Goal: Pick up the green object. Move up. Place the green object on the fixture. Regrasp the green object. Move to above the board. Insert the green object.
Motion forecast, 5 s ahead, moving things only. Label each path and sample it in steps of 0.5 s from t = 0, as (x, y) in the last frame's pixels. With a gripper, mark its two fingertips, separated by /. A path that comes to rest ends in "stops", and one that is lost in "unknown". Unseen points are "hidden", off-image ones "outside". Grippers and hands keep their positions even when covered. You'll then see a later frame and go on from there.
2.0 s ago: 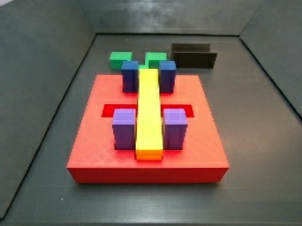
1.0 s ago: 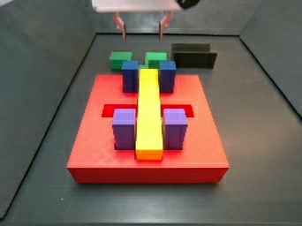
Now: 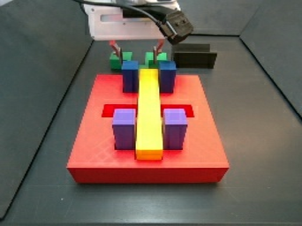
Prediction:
green arch-shaped block: (138, 64) (138, 64) (138, 64) (137, 63) (137, 62) (136, 62) (135, 53) (141, 41) (159, 26) (173, 19) (183, 17)
gripper: (154, 63)/(122, 64) (153, 70)/(122, 71) (152, 73)/(122, 75) (143, 73)/(130, 73) (144, 72)/(130, 73) (143, 73)/(129, 74) (143, 65)/(129, 65) (146, 52)/(131, 53) (167, 30)/(151, 30) (180, 20)/(164, 20) (189, 16)/(174, 17)

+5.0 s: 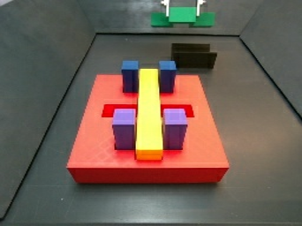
green arch-shaped block: (183, 17) (188, 27) (193, 36) (195, 41) (197, 45) (200, 46) (202, 47) stops
gripper: (189, 16)/(174, 17) (197, 20)/(182, 22) (202, 32)/(188, 33) (208, 41)/(194, 42) (208, 44)/(194, 45) (228, 34)/(196, 37) (226, 28)/(195, 27) (228, 26)/(197, 22) (240, 15)/(207, 13) (249, 14)/(215, 14) (241, 19)/(207, 16)

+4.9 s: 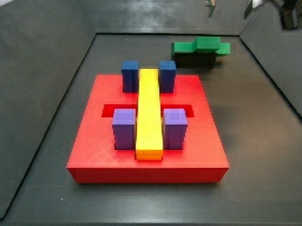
green arch-shaped block: (202, 47) (202, 47) (202, 47) (202, 47) (202, 47) (202, 46) (200, 45) (198, 44) (200, 41) (204, 25) hidden
gripper: (243, 17)/(209, 15) (234, 29)/(202, 27) (226, 37)/(195, 34) (224, 39)/(193, 36) (219, 45)/(190, 42) (217, 46)/(188, 44) (210, 45)/(197, 44) (208, 44)/(195, 43) (209, 45)/(195, 45) (217, 12)/(202, 12) outside

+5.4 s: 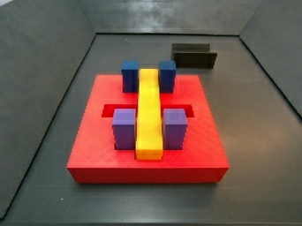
green arch-shaped block: hidden hidden hidden (137, 1) (142, 10) (150, 28) (155, 47) (156, 60) (156, 66) (154, 69) (150, 72)
gripper: outside outside outside outside outside (166, 0)/(136, 1) (169, 26)/(141, 28) (170, 41)/(143, 43) (169, 48)/(144, 50) (166, 51)/(141, 52) (162, 55)/(137, 55)

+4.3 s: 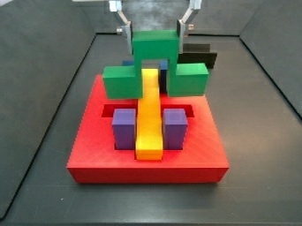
green arch-shaped block: (155, 67) (152, 70) (150, 75) (150, 82) (150, 87) (149, 88) (148, 89) (148, 90) (148, 90) (146, 92) (146, 98)
gripper: (167, 50)/(142, 51) (164, 53)/(139, 53) (162, 58)/(138, 59) (162, 66)/(138, 67) (161, 73)/(138, 74) (161, 74)/(137, 75) (159, 75)/(136, 76) (159, 75)/(136, 76) (159, 75)/(135, 76) (158, 78)/(134, 79) (157, 85)/(134, 85)

